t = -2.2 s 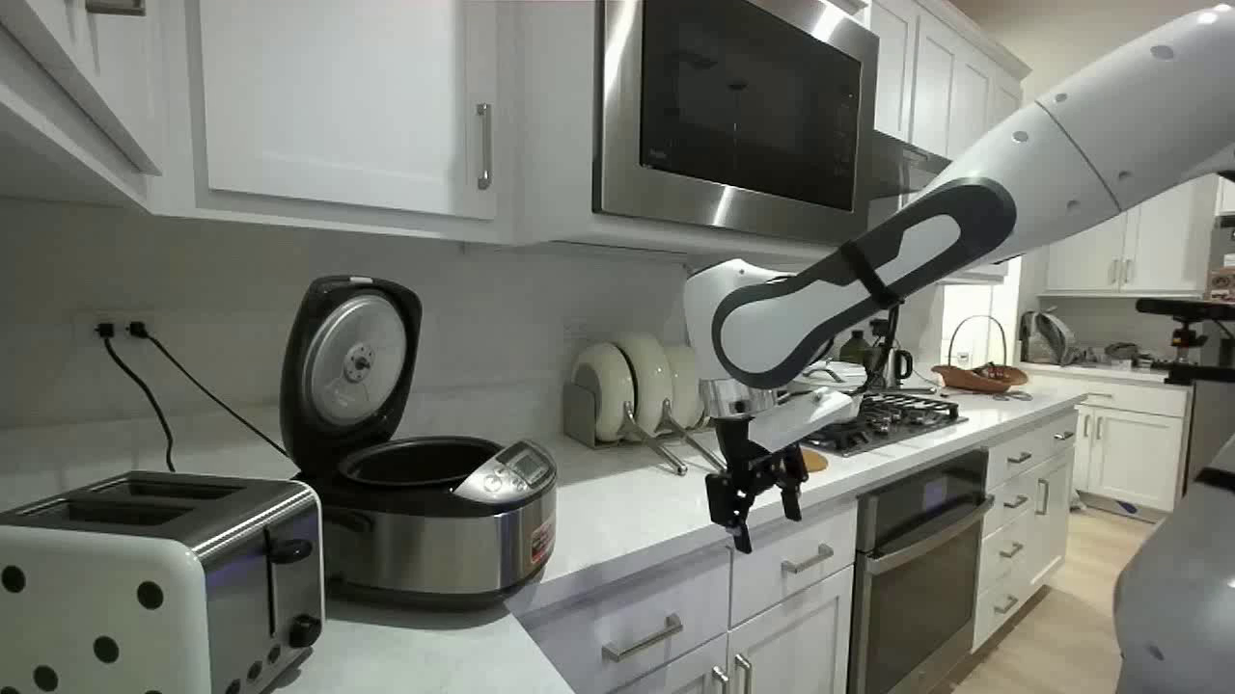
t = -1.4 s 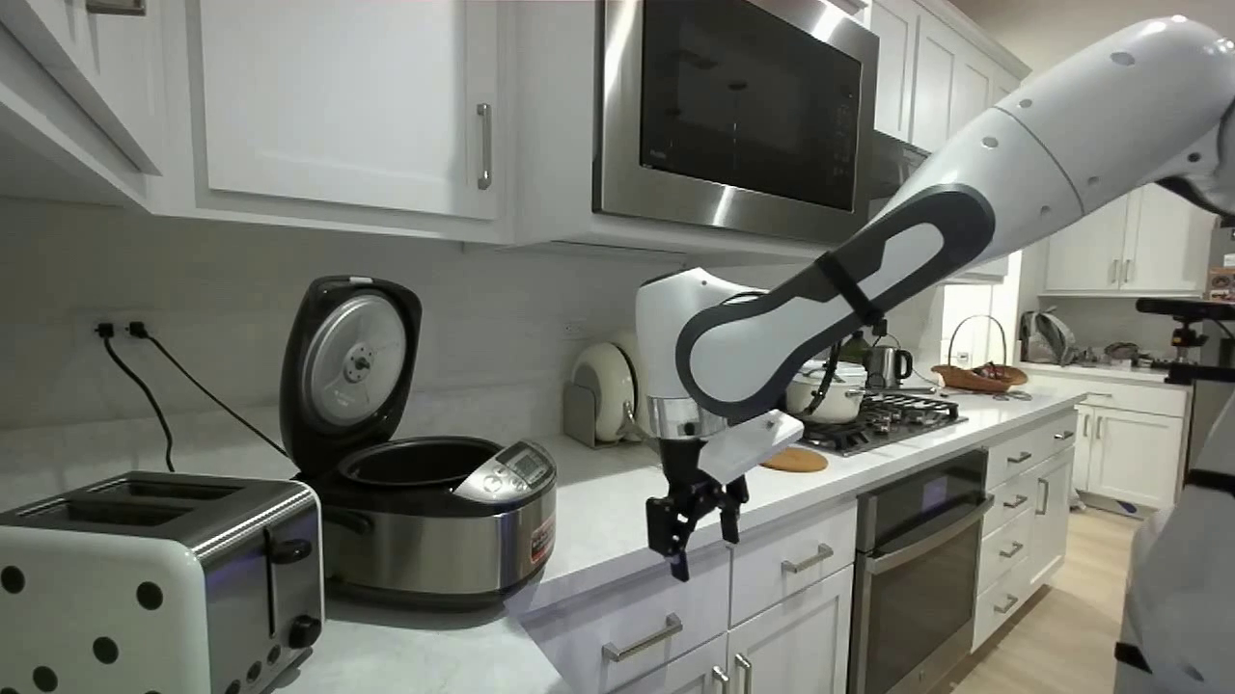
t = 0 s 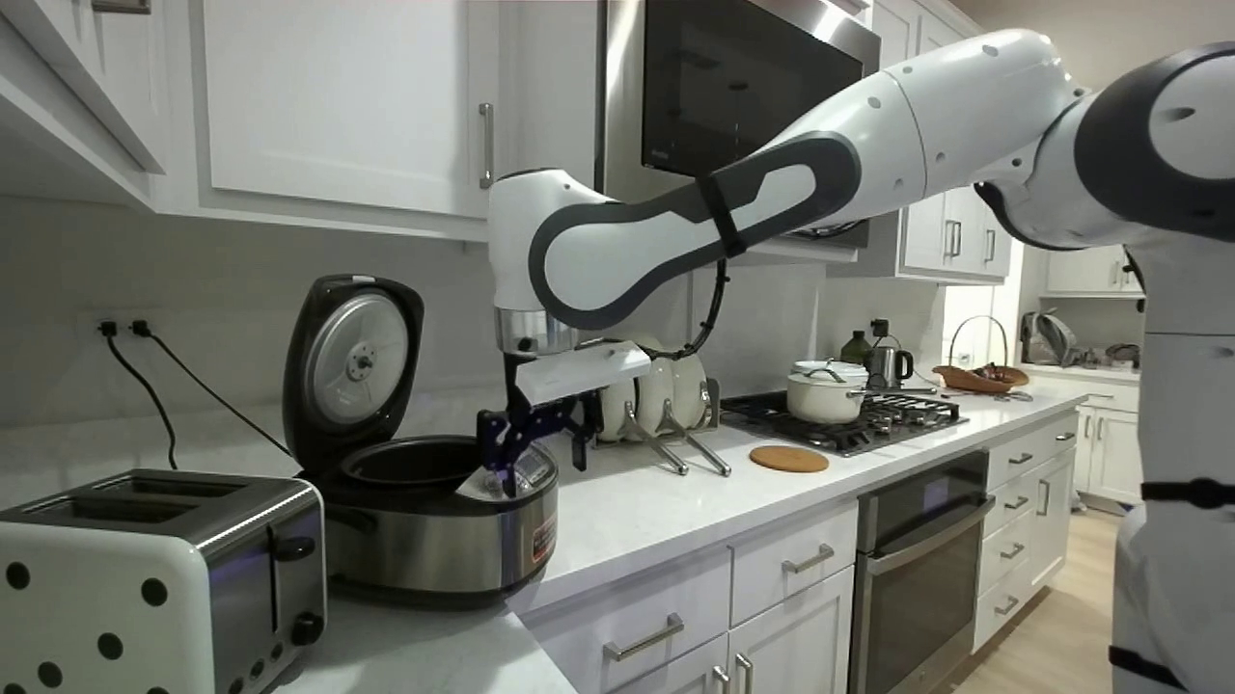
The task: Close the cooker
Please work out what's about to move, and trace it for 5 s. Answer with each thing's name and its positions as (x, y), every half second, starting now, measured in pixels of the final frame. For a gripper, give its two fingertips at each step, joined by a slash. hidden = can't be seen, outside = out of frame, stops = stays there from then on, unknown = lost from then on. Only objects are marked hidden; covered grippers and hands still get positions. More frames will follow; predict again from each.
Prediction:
gripper: (574, 469)/(511, 493) (585, 423)/(517, 442) (560, 383)/(489, 388) (517, 348)/(448, 329) (512, 354)/(444, 333) (506, 345)/(438, 324) (458, 229)/(390, 201) (426, 161)/(363, 137) (371, 174)/(306, 156) (340, 188)/(275, 179) (293, 210)/(233, 207)

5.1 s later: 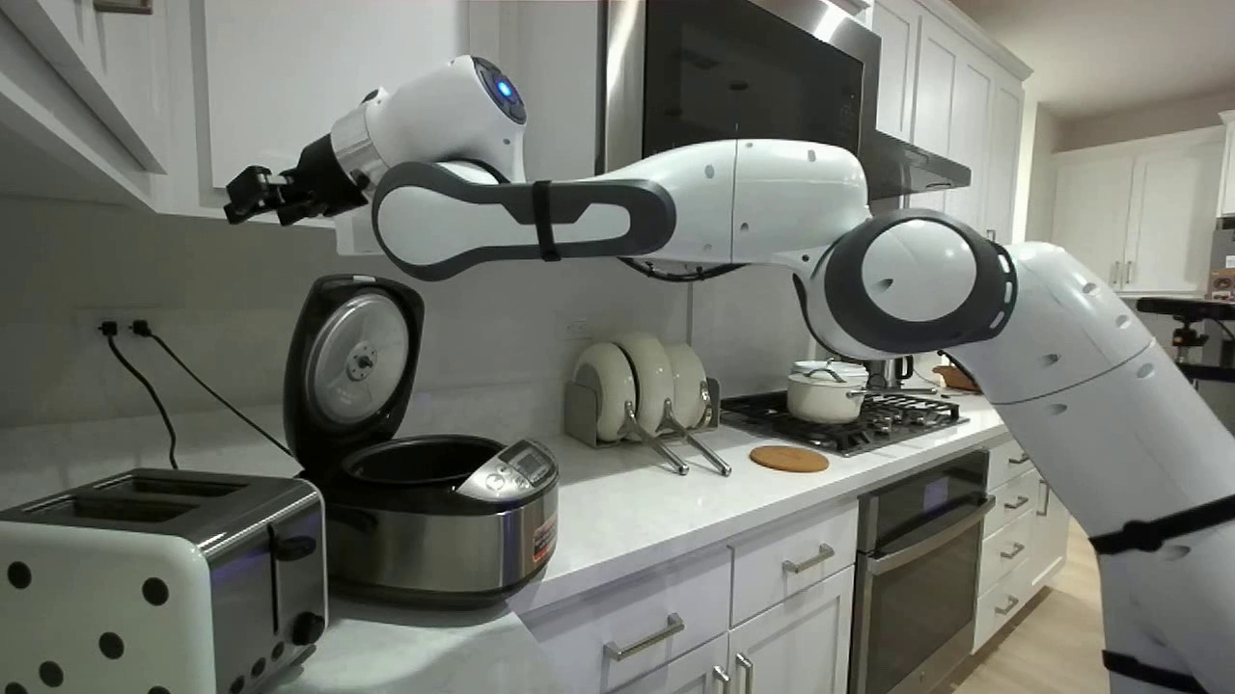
gripper: (283, 215)/(233, 213) (282, 215)/(274, 215) (310, 220)/(310, 220) (325, 235)/(324, 235) (335, 244)/(334, 244) (345, 255)/(344, 255) (348, 273)/(347, 273) (350, 271)/(349, 271) (351, 231)/(351, 231) (320, 250)/(319, 250) (317, 270)/(316, 270)

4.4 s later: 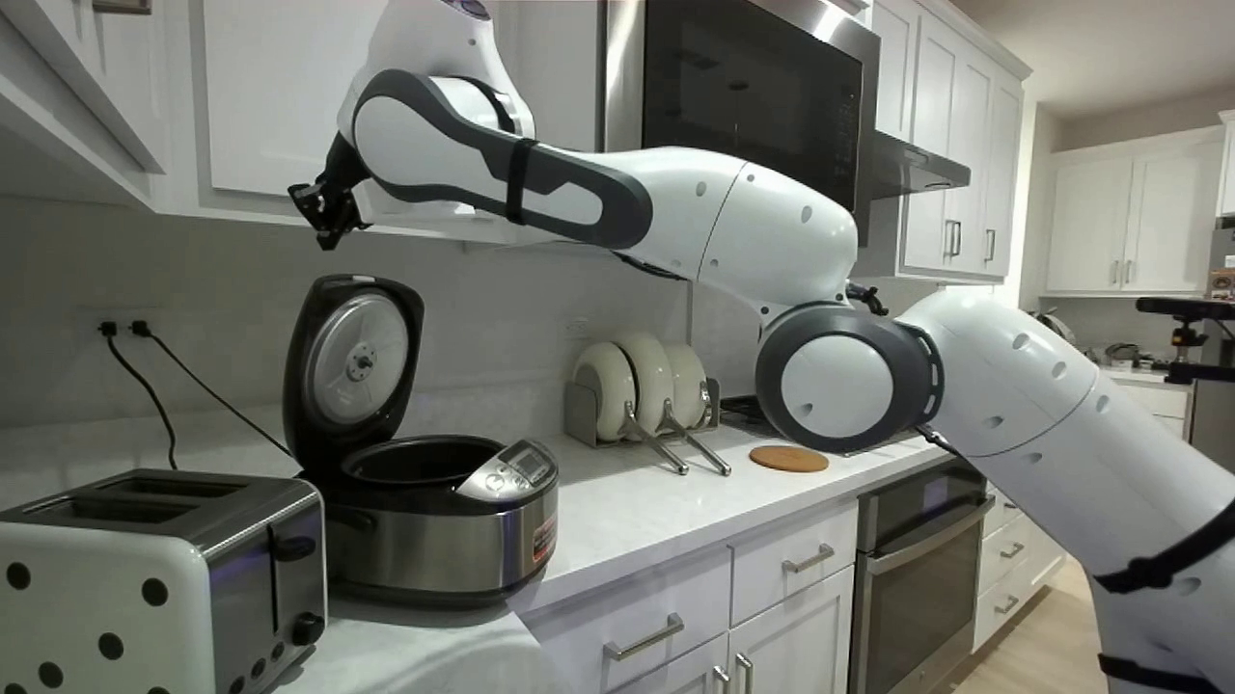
black rice cooker lid: (351, 372) (351, 372) (352, 372) (355, 372) (360, 373) (366, 375) (373, 378) (381, 384) (389, 393) (396, 405) (403, 416)
gripper: (326, 242)/(325, 242) (314, 268)/(313, 269) (333, 273)/(332, 273) (339, 275)/(339, 275) (352, 279)/(352, 279) (364, 283)/(364, 283) (377, 289)/(377, 289) (397, 300)/(396, 300) (414, 315)/(414, 315) (434, 337)/(433, 337) (448, 362)/(448, 363)

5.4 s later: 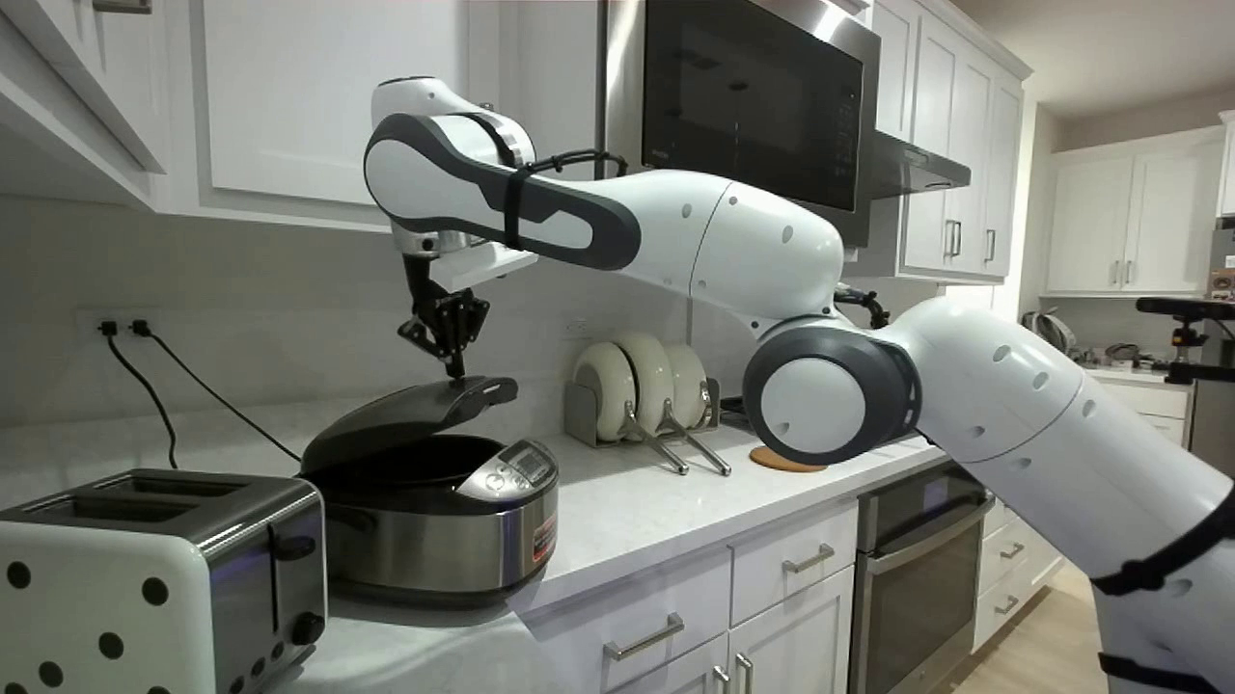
black rice cooker lid: (407, 424) (411, 440) (411, 453) stops
gripper: (456, 376)/(455, 376) (466, 400)/(466, 400) (467, 421)/(467, 421) (466, 422)/(466, 422) (466, 423)/(466, 423) (466, 425)/(465, 425) (453, 424)/(453, 424) (435, 420)/(435, 420) (418, 389)/(417, 389) (417, 281)/(417, 281) (424, 257)/(423, 257)

